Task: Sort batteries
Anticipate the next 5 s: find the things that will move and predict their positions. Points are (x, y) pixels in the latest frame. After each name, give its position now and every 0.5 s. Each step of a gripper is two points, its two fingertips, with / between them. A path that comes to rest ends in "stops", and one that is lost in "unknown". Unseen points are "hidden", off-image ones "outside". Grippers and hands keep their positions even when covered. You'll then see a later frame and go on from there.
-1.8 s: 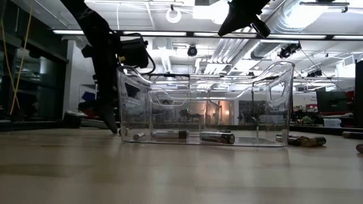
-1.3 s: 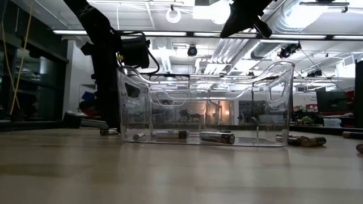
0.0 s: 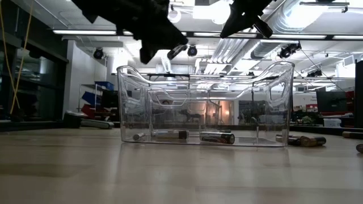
clear plastic bin: (205, 106) (205, 106) (205, 106) (205, 106) (205, 106) (227, 104) (248, 103) (259, 103) (265, 104) stops
clear plastic bin: (185, 109) (185, 109) (185, 109) (188, 109) (193, 110) stops
thin silver battery: (139, 136) (139, 136) (139, 136) (139, 136) (139, 136) (150, 138) (168, 140) (183, 141) (188, 142) stops
silver and black Energizer battery: (170, 134) (170, 135) (169, 135) (169, 135) (169, 135) (178, 136) (187, 137) (193, 137) (201, 137) stops
silver and black Energizer battery: (217, 138) (218, 138) (218, 138) (218, 138) (218, 138) (247, 141) (269, 143) (275, 144) (287, 144) stops
thin silver battery: (178, 51) (169, 86) (161, 120) (158, 134) (158, 134) (168, 135) (176, 136) (181, 137) (190, 137) stops
black and copper battery: (290, 140) (290, 140) (290, 140) (290, 140) (290, 140) (303, 140) (329, 141) (353, 141) hidden hidden hidden
black and copper battery: (313, 142) (313, 142) (313, 142) (313, 142) (313, 142) (321, 142) (340, 142) (357, 143) hidden hidden hidden
robot's left gripper: (186, 48)/(187, 44) (185, 53)/(188, 45) (146, 86)/(148, 84) (145, 102)/(145, 102) (173, 99)/(173, 99) (170, 91)/(170, 91) (167, 99)/(167, 99) (171, 130)/(171, 130) (162, 135)/(162, 135) (155, 102)/(156, 102) (153, 128)/(155, 127)

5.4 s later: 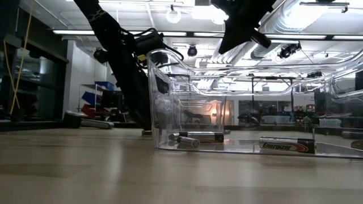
clear plastic bin: (265, 104) (265, 104) (265, 104) (265, 104) (265, 104) (262, 104) (252, 103) stops
thin silver battery: (188, 142) (188, 142) (188, 142) (188, 142) (188, 142) (183, 141) (175, 142) stops
silver and black Energizer battery: (201, 137) (201, 137) (201, 137) (201, 137) (201, 137) (198, 138) (190, 138) stops
silver and black Energizer battery: (287, 144) (287, 144) (287, 144) (287, 144) (287, 144) (285, 145) (276, 147) (273, 147) stops
thin silver battery: (188, 137) (188, 137) (188, 137) (188, 137) (188, 137) (187, 137) (199, 137) (204, 137) stops
slim metallic battery: (152, 133) (145, 112) (152, 76) (143, 45) (116, 27) (110, 24) (111, 24) (111, 24) (109, 26) stops
dark cylindrical battery: (260, 39) (258, 39) (264, 15) (268, 1) hidden hidden hidden hidden hidden hidden hidden
robot's left gripper: (146, 142)/(151, 142) (146, 118)/(146, 118) (177, 34)/(177, 34) (174, 43)/(174, 42) (142, 24)/(142, 24) (143, 20)/(143, 20) (144, 19)/(144, 19) (143, 19)/(143, 19) (141, 23)/(141, 23) (140, 26)/(140, 26) (140, 26)/(140, 26)
robot's right gripper: (220, 53)/(220, 53) (217, 50)/(217, 50) outside (240, 15)/(240, 15) (355, 75)/(355, 75) outside outside outside outside (352, 132)/(352, 132) outside

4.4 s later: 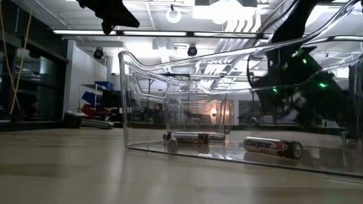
clear plastic bin: (250, 103) (250, 103) (250, 103) (250, 103) (250, 103) (250, 103) (250, 103) (248, 103) (237, 103) (234, 104) (231, 105)
thin silver battery: (173, 142) (173, 142) (173, 142) (173, 142) (173, 142) (173, 142) (173, 142) (172, 142) (161, 142) (153, 142) (149, 141)
silver and black Energizer battery: (189, 138) (189, 138) (189, 138) (189, 138) (189, 138) (189, 138) (189, 138) (188, 138) (178, 138) (176, 138) (174, 138)
silver and black Energizer battery: (273, 147) (273, 147) (273, 147) (273, 147) (273, 147) (273, 147) (273, 147) (271, 148) (259, 147) (255, 148) (255, 149)
black and copper battery: hidden hidden (337, 134) (324, 134) (311, 132) (303, 132) (297, 131) stops
robot's right gripper: outside outside (359, 138)/(359, 138) outside outside outside outside outside outside outside outside

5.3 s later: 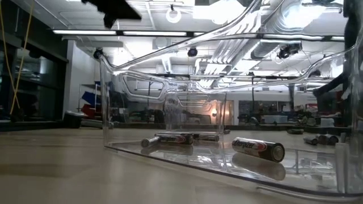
thin silver battery: (150, 142) (149, 141) (140, 141) (133, 141) stops
slim metallic battery: (109, 22) (103, 9) (103, 10) (104, 13) (109, 21) (111, 24) (107, 28) (103, 7) (99, 14) (95, 21) (94, 23)
black and copper battery: (296, 131) (296, 131) (296, 131) (296, 131) (296, 131) (296, 131) (296, 131) (290, 115) hidden hidden hidden
black and copper battery: (311, 140) (314, 140) (316, 140) stops
robot's left gripper: (141, 21)/(141, 21) (136, 4)/(136, 4) (136, 9)/(136, 9) (136, 9)/(136, 9) (144, 21)/(144, 21) (145, 20)/(145, 20) (140, 27)/(140, 27) (137, 4)/(137, 4) (133, 6)/(133, 6) (134, 18)/(134, 18) (130, 29)/(130, 29)
robot's right gripper: outside (339, 82)/(339, 82) (258, 39)/(260, 47) (252, 64)/(255, 72) (253, 96)/(259, 96) (284, 122)/(293, 122) (293, 136)/(302, 137) (280, 121)/(282, 121) (210, 77)/(213, 79) (229, 82)/(239, 85) (230, 108)/(237, 110)

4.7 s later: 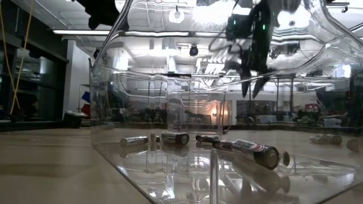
clear plastic bin: (195, 111) (190, 110) (186, 110) (179, 110) stops
dark cylindrical battery: (225, 132) (225, 132) (225, 132) (231, 132) (234, 131) (234, 131) (234, 116) (234, 101) hidden hidden hidden
robot's right gripper: (247, 97)/(256, 98) (222, 112)/(229, 115) (222, 123)/(230, 126) (224, 129)/(232, 132) (226, 116)/(234, 118) (238, 130)/(243, 129) (239, 137)/(241, 136) (221, 90)/(221, 90) (189, 73)/(197, 80) (288, 87)/(304, 89) (335, 120)/outside

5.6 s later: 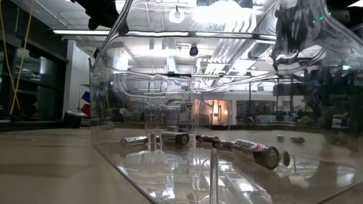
slim metallic battery: (92, 24) (92, 24) (93, 25) (93, 25) (93, 25) (96, 31) (98, 35) (98, 35) (99, 34) (100, 34) (102, 33)
black and copper battery: (297, 139) (296, 139) (299, 140) (303, 140) (306, 140) stops
black and copper battery: (337, 139) (337, 139) (305, 137) (273, 134) (242, 132) (231, 131) (223, 131) hidden hidden hidden hidden
robot's left gripper: (129, 32)/(129, 32) (129, 32)/(129, 32) (128, 33)/(128, 33) (129, 33)/(129, 33) (129, 33)/(129, 33) (130, 37)/(130, 37) (133, 46)/(133, 46) (131, 46)/(131, 46) (132, 45)/(132, 45) (135, 42)/(135, 42) (135, 42)/(135, 42)
robot's right gripper: (328, 139)/(357, 140) (344, 144)/outside (349, 106)/(352, 106) (212, 73)/(214, 74) (196, 70)/(204, 78) (231, 114)/(244, 119) (218, 131)/(230, 135) (246, 141)/(251, 140) (231, 99)/(232, 99) (187, 77)/(194, 84) (264, 81)/(278, 84)

